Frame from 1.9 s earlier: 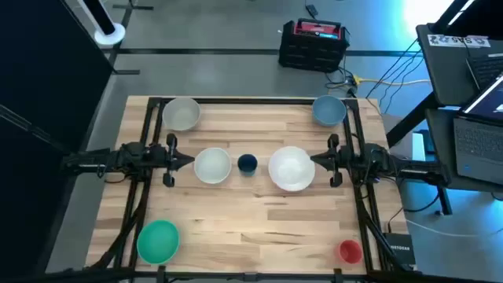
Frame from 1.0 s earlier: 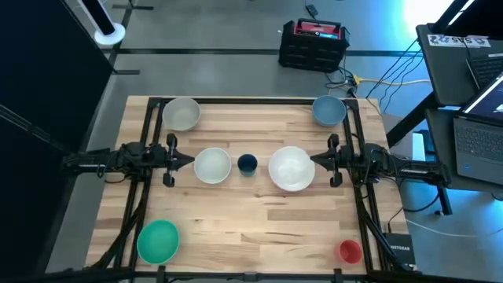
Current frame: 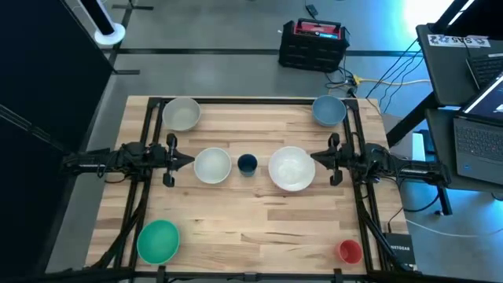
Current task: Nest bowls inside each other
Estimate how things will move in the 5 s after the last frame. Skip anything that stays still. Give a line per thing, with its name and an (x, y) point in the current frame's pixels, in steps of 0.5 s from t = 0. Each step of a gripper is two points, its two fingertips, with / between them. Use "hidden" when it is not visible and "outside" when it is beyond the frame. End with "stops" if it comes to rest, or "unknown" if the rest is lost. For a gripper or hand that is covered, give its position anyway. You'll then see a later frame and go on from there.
red cup: (349, 252) (349, 252) (349, 252) (348, 252) (347, 252) (328, 233) (297, 202) (266, 171) (250, 153) (249, 157) (248, 161)
robot's right gripper: (311, 155)/(311, 155) (313, 152)/(313, 152) (339, 205)/(339, 205) (355, 241)/(355, 241) (350, 242)/(349, 233) (347, 247)/(346, 237) (338, 242)/(338, 242) (273, 161)/(273, 161) (256, 140)/(256, 140) (255, 147)/(255, 147) (253, 151)/(253, 151)

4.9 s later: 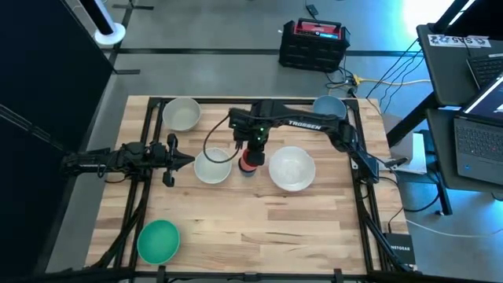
gray bowl: (182, 114) (182, 114) (182, 114) (182, 114) (182, 114) (182, 114) (182, 114) (182, 114) (182, 112) (187, 101) (217, 111)
robot's left gripper: (195, 159)/(195, 159) (195, 159)/(195, 159) (191, 154)/(191, 154) (191, 154)/(191, 154) (194, 153)/(194, 155) (175, 116)/(180, 121) (185, 116)/(188, 121) (192, 122)/(195, 127) (194, 126)/(196, 129) (198, 122)/(198, 122) (224, 122)/(224, 122)
robot's right gripper: (253, 150)/(253, 150) (251, 154)/(251, 152) (253, 143)/(254, 137) (297, 92)/(302, 86) (306, 103)/(312, 98) (291, 103)/(296, 99) (284, 103)/(287, 97) (285, 102)/(288, 96) (285, 102)/(288, 96) (294, 107)/(297, 101) (304, 113)/(308, 108)

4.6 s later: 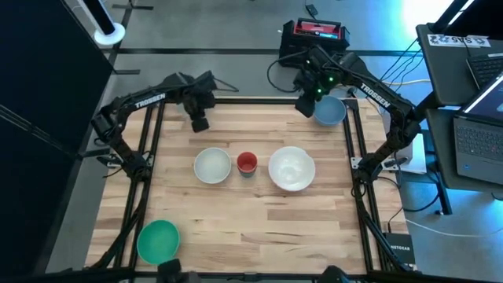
gray bowl: (188, 98) (224, 115) (260, 131) (296, 147) (294, 155) (292, 163) stops
robot's left gripper: (201, 117)/(201, 117) (229, 125)/(229, 125) (272, 150)/(272, 150) (286, 168)/(286, 168) (280, 182)/(280, 182) (278, 177)/(278, 178) (281, 173)/(278, 178) (281, 168)/(278, 175) (278, 156)/(276, 163) (237, 118)/(238, 127) (208, 94)/(210, 103)
robot's right gripper: (296, 109)/(299, 104) (306, 114)/(310, 110) (311, 122)/(314, 117) (312, 120)/(316, 116) (312, 120)/(316, 116) (312, 120)/(316, 116) (312, 121)/(316, 116) (312, 128)/(316, 123) (312, 126)/(316, 121) stops

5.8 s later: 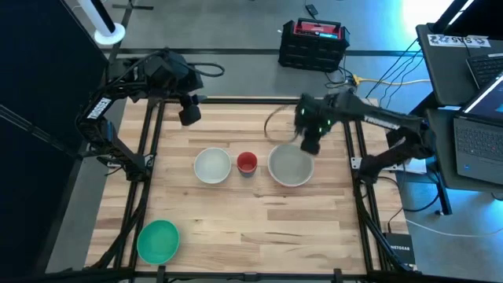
blue bowl: (316, 116) (291, 150) (288, 157) (289, 161) stops
pale mint bowl: (212, 166) (212, 166) (212, 166) (212, 166) (212, 166) (212, 164) (212, 160) (212, 157) (245, 148) (282, 143) (292, 157)
robot's left gripper: (202, 87)/(205, 96) (200, 86)/(203, 94) (197, 86)/(200, 94) (200, 97)/(201, 106) (207, 151)/(205, 159) (211, 174)/(209, 181) (211, 180)/(209, 186) (213, 174)/(213, 175) (229, 152)/(229, 152) (272, 160)/(272, 160) (282, 175)/(282, 175)
robot's right gripper: (306, 139)/(306, 139) (289, 170)/(289, 170) (288, 179)/(288, 179) (288, 182)/(290, 175) (296, 164)/(303, 152) (303, 158)/(310, 147) (305, 157)/(312, 146) (310, 157)/(317, 146) (313, 177)/(320, 167) (320, 193)/(327, 185) (325, 197)/(332, 190)

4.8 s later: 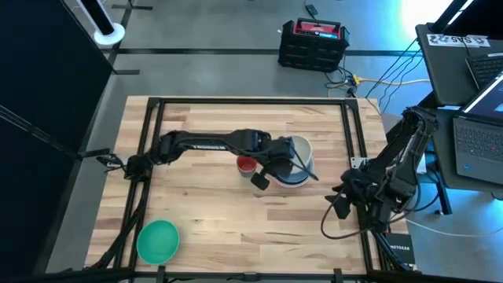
green bowl: (158, 241) (158, 241) (158, 241) (158, 241) (158, 241) (158, 241) (161, 243) (186, 230) (237, 190) (288, 150) (288, 161)
robot's left gripper: (282, 169)/(282, 169) (281, 176)/(280, 176) (282, 171)/(280, 174) (263, 165)/(261, 172) (187, 192)/(186, 201) (168, 215)/(165, 222) (169, 219)/(166, 226) (199, 216)/(199, 216) (266, 140)/(266, 140) (285, 133)/(285, 133) (285, 144)/(285, 144)

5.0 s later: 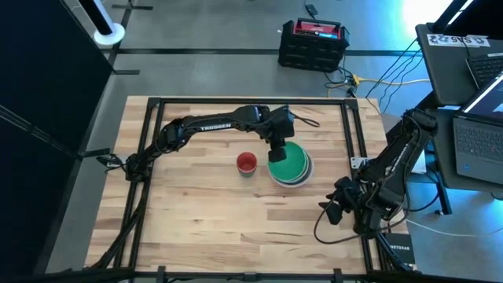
robot's left gripper: (285, 144)/(285, 144) (283, 141)/(283, 146) (271, 138)/(271, 144) (232, 143)/(232, 143) (196, 137)/(196, 137) (202, 138)/(202, 138) (198, 148)/(198, 148) (195, 157)/(195, 157) (190, 156)/(190, 156) (191, 157)/(191, 157) (196, 161)/(196, 161)
robot's right gripper: (319, 205)/(326, 198) (319, 205)/(325, 198) (315, 199)/(321, 190) (313, 182)/(313, 182) (318, 136)/(318, 136) (343, 129)/(343, 129) (334, 132)/(334, 132) (317, 148)/(317, 148) (311, 157)/(311, 157) (309, 168)/(309, 168) (307, 170)/(307, 170)

